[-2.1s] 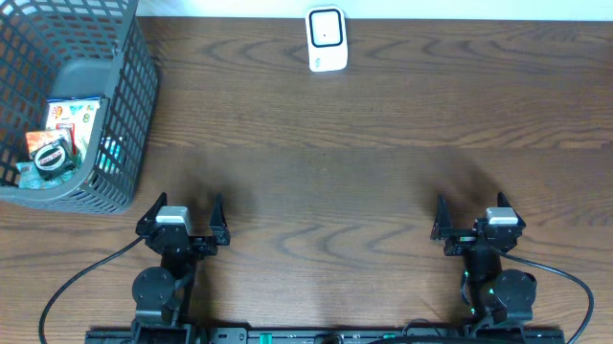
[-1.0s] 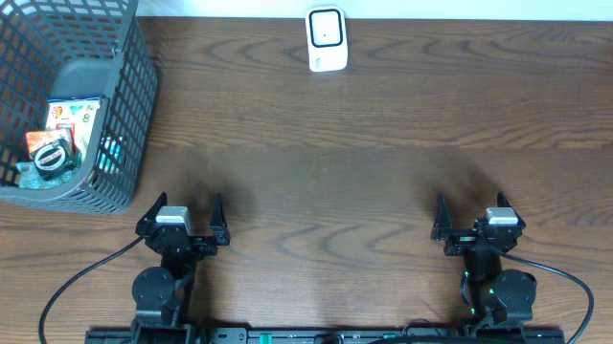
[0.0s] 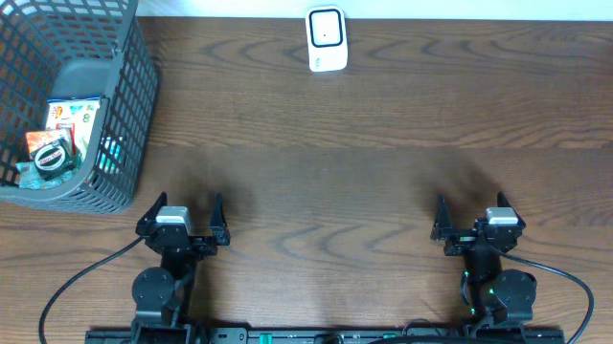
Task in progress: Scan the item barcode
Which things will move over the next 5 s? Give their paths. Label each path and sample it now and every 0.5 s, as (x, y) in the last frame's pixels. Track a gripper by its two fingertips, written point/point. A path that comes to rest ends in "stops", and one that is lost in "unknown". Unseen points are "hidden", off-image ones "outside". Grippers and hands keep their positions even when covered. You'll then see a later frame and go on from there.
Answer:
robot's left gripper: (165, 193)/(216, 194) (149, 178)/(210, 188) (133, 176)/(203, 190) (212, 87)/(261, 117) (180, 59)/(233, 70) (104, 31)/(162, 23) outside/(17, 46) (14, 129)/(63, 106) (24, 152)/(70, 130) (30, 167)/(73, 141) (42, 176)/(83, 151)

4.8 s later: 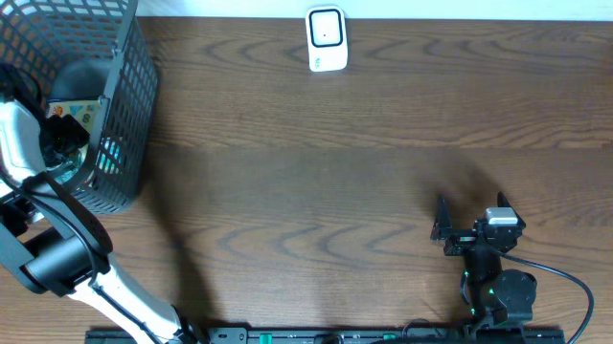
small dark green box with round white label: (53, 159) hidden (40, 146) hidden hidden hidden hidden hidden (370, 122) stops
robot's left gripper: (37, 172)/(79, 147) (46, 173)/(79, 153) (30, 147)/(59, 127) (3, 50)/(34, 28) (219, 17)/(247, 14) (340, 93)/(369, 97) (353, 119)/(379, 126) (352, 116)/(379, 123) (314, 52)/(361, 58) outside outside/(45, 65)

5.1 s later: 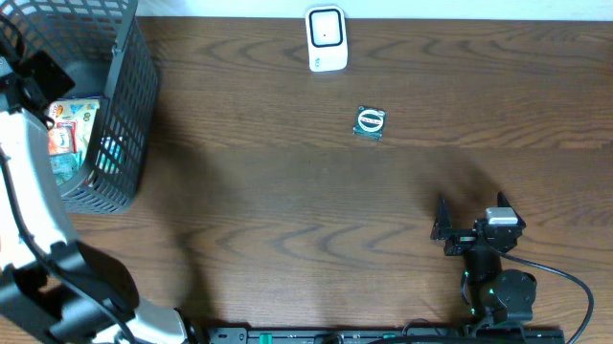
teal packet: (49, 171) (49, 171) (49, 171) (50, 170) (51, 169) hidden hidden (167, 15) (337, 54) hidden hidden
robot's left gripper: (1, 113)/(48, 81) (39, 160)/(82, 136) (35, 185)/(65, 150) (47, 185)/(68, 146) (61, 182)/(74, 160) (29, 158)/(41, 137) (17, 77)/(27, 53) (211, 26)/(230, 18) (346, 95)/(366, 103) (335, 119)/(352, 129) (346, 127)/(363, 136)

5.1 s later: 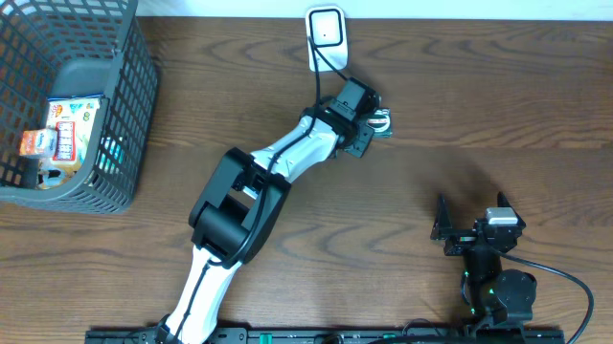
small orange tissue pack: (38, 142) (38, 142) (38, 142) (38, 142) (38, 142) (38, 142) (38, 142) hidden hidden hidden (156, 20)
robot's left gripper: (350, 129)/(366, 138) (354, 112)/(379, 127) (319, 86)/(348, 98) outside outside/(36, 50) (12, 110)/(56, 99) (20, 129)/(59, 121) (35, 139)/(61, 134) (44, 138)/(47, 137) (3, 58)/(6, 57) (160, 2)/(163, 1)

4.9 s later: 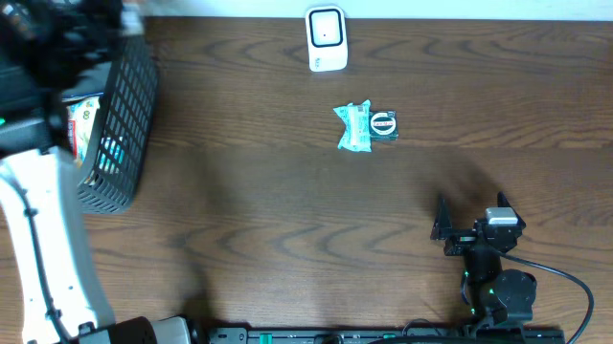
small orange tissue pack: (129, 15) (289, 44) hidden hidden (323, 127) stops
robot's left gripper: (128, 0)/outside (312, 55)/(314, 56) (325, 108)/(327, 109) (325, 113)/(334, 122) (311, 57)/(345, 91) outside/(178, 6) outside/(19, 29) (46, 84)/(96, 80) (67, 115)/(112, 113) (63, 121)/(102, 120) (62, 126)/(64, 126)

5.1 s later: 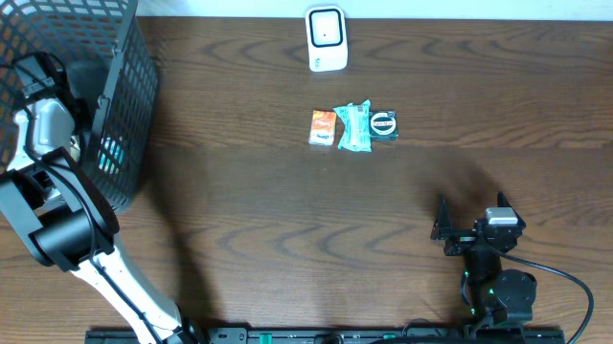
large pale yellow bag with blue edges: (63, 140) (52, 117) (41, 73) (145, 68) (238, 86) (274, 127) (280, 130) stops
robot's left gripper: (61, 126)/(63, 125) (17, 68)/(19, 67) outside outside (238, 38)/(240, 38) (269, 83)/(276, 83) (253, 51)/(281, 54) (14, 11)/outside outside/(9, 68) (58, 130)/(84, 116) (90, 157)/(113, 144)

